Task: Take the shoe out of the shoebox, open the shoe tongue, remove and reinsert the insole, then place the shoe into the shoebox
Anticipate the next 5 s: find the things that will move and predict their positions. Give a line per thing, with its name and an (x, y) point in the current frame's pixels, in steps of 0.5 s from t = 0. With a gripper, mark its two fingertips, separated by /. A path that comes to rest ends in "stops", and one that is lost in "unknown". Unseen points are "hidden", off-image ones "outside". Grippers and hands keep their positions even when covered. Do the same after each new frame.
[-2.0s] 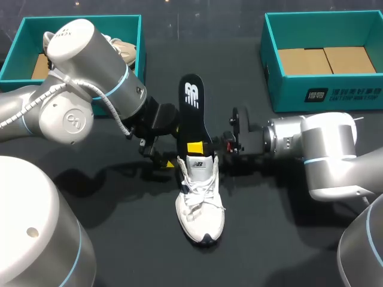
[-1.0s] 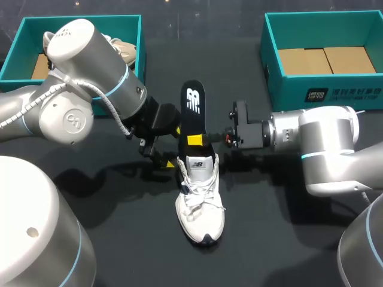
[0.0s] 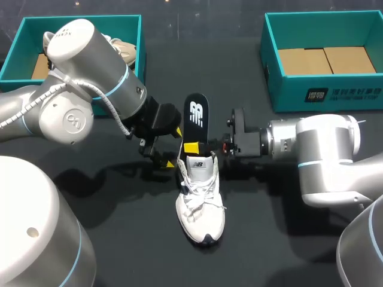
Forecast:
black insole: (197, 152) (196, 156) (196, 161) (196, 166) (197, 165) (196, 169) (197, 178) (197, 178) (198, 182) (198, 187) (198, 187)
robot's right gripper: (184, 149)/(185, 147) (186, 139)/(187, 137) (187, 147)/(187, 147) (184, 154)/(185, 153) (182, 144)/(185, 140) (185, 143)/(185, 142) (185, 155)/(185, 154) (184, 141)/(185, 139) (188, 151)/(188, 151) (182, 150)/(183, 147) (188, 141)/(188, 141)

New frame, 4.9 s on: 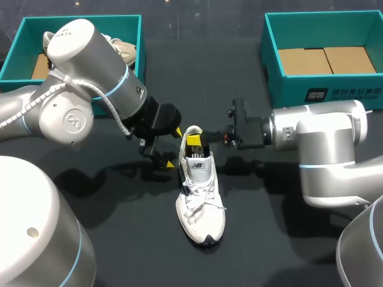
robot's left gripper: (178, 139)/(171, 166) (178, 139)/(171, 166) (177, 135)/(170, 162) (171, 127)/(164, 155) (154, 116)/(146, 145) (138, 105)/(129, 134) (122, 92)/(109, 120) (112, 83)/(95, 110) (101, 79)/(80, 103) (99, 75)/(77, 98) (99, 75)/(77, 98)
robot's right gripper: (186, 141)/(188, 140) (185, 154)/(185, 154) (183, 148)/(186, 145) (199, 142)/(203, 140) (215, 131)/(221, 130) (229, 120)/(237, 120) (233, 122)/(235, 123) (225, 127)/(225, 127) (208, 133)/(208, 133) (199, 138)/(199, 138) (193, 149)/(193, 149)

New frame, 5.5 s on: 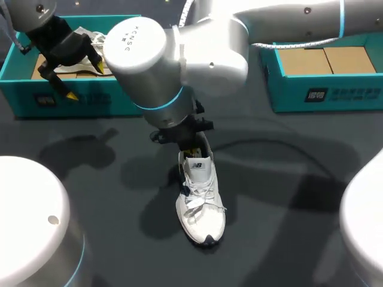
robot's right gripper: (192, 151)/(192, 151) (200, 154)/(200, 154) (205, 167)/(205, 167) (206, 168)/(206, 168) (208, 162)/(208, 162) (206, 158)/(206, 158) (204, 157)/(204, 157) (198, 166)/(198, 166) (191, 151)/(191, 151) (195, 165)/(195, 165) (193, 162)/(193, 162)

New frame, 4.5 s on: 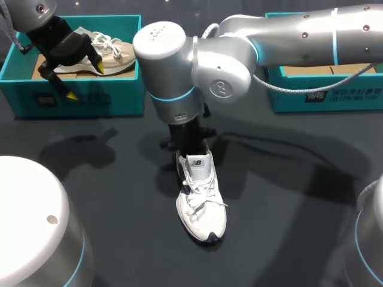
robot's right gripper: (195, 165)/(195, 165) (193, 162)/(193, 162) (194, 163)/(198, 163) (190, 164)/(199, 162) (186, 168)/(202, 166) (178, 171)/(211, 166) (179, 171)/(212, 166) (186, 172)/(212, 169) (194, 181)/(207, 179) (195, 171)/(202, 170) (197, 166)/(203, 164)

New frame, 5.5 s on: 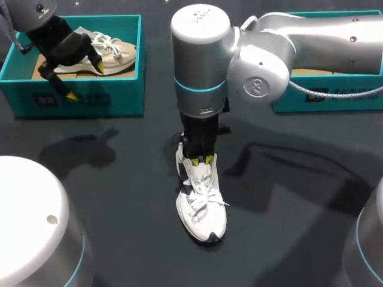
white sneaker: (200, 187) (200, 187) (200, 187) (200, 187) (200, 187) (200, 187) (200, 187) (200, 187) (204, 182) (210, 176) (219, 165)
robot's right gripper: (196, 164)/(202, 163) (187, 150)/(203, 140) (183, 157)/(201, 128) (185, 148)/(188, 116) (187, 144)/(181, 114) (192, 147)/(186, 119) (191, 152)/(188, 131) (193, 151)/(190, 137) (191, 146)/(189, 140) (193, 141)/(193, 137) (209, 115)/(208, 110)

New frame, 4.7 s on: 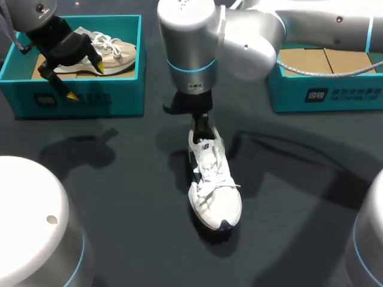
white sneaker: (212, 174) (223, 159) (234, 144) (244, 132) (264, 116) (286, 102) (306, 88) (329, 67) (351, 47) (362, 34) (377, 12)
robot's right gripper: (202, 132)/(201, 127) (211, 114)/(211, 109) (218, 105)/(218, 100) (239, 86)/(239, 81) (248, 79)/(248, 74) (277, 58)/(277, 53) (293, 43)/(292, 37) (308, 29)/(307, 24) (333, 5)/outside outside outside

